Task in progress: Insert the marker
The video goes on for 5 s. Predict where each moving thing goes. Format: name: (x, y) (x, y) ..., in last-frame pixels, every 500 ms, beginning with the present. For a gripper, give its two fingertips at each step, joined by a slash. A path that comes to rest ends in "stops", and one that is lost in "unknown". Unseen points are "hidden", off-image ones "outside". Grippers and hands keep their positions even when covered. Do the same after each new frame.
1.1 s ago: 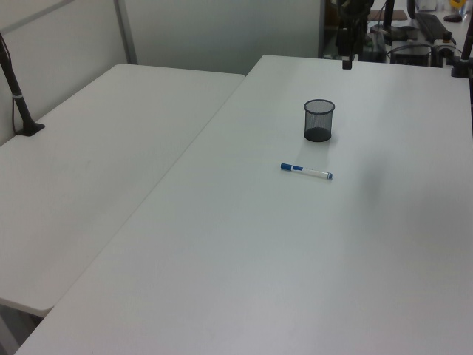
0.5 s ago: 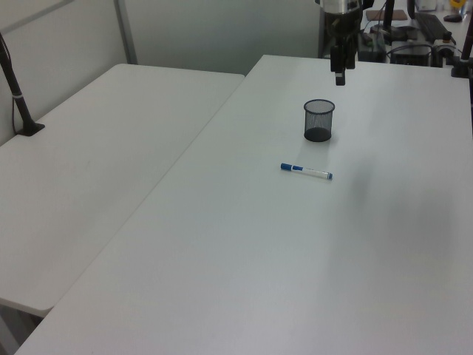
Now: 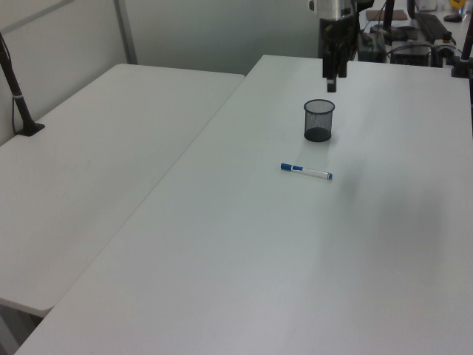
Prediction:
blue and white marker: (306, 172) (306, 172) (306, 172) (306, 172) (306, 172) (306, 171) (302, 160) (301, 120) (309, 73) (313, 67) (313, 86)
gripper: (342, 79)/(332, 92) (317, 114)/(309, 127) (308, 141)/(300, 155) (297, 158)/(292, 168) (291, 165)/(286, 174) (286, 167)/(284, 170) (284, 162)/(282, 166) (278, 116)/(276, 118) (295, 49)/(292, 50) (300, 55)/(297, 57) (302, 73)/(299, 75)

